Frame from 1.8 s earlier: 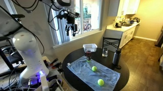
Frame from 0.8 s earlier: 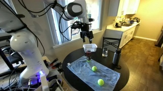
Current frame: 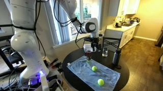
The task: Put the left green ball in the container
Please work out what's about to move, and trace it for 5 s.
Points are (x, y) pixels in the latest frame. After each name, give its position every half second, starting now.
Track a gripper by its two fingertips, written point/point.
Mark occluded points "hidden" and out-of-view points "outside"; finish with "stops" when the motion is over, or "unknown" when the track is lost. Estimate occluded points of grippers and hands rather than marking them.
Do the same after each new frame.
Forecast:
gripper: (99, 54)/(94, 52) (101, 56)/(96, 54) (101, 58)/(96, 56) (101, 58)/(96, 56) (100, 60)/(96, 58) (98, 61)/(94, 59) (98, 64)/(94, 62) (98, 67)/(94, 65) (98, 68)/(93, 66) (97, 70)/(92, 67) (97, 71)/(92, 68)

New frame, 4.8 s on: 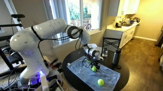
green tennis ball: (94, 69) (95, 69) (95, 67) (96, 63) (97, 56) (96, 51) (93, 48) (90, 47) (88, 49) stops
gripper: (96, 71)/(92, 68) (97, 71)/(93, 67) (96, 69)/(93, 67) (98, 64)/(95, 62) (99, 57)/(95, 56) (98, 50)/(95, 49) (95, 49)/(92, 47) (92, 48)/(88, 47) (90, 50)/(87, 48) stops

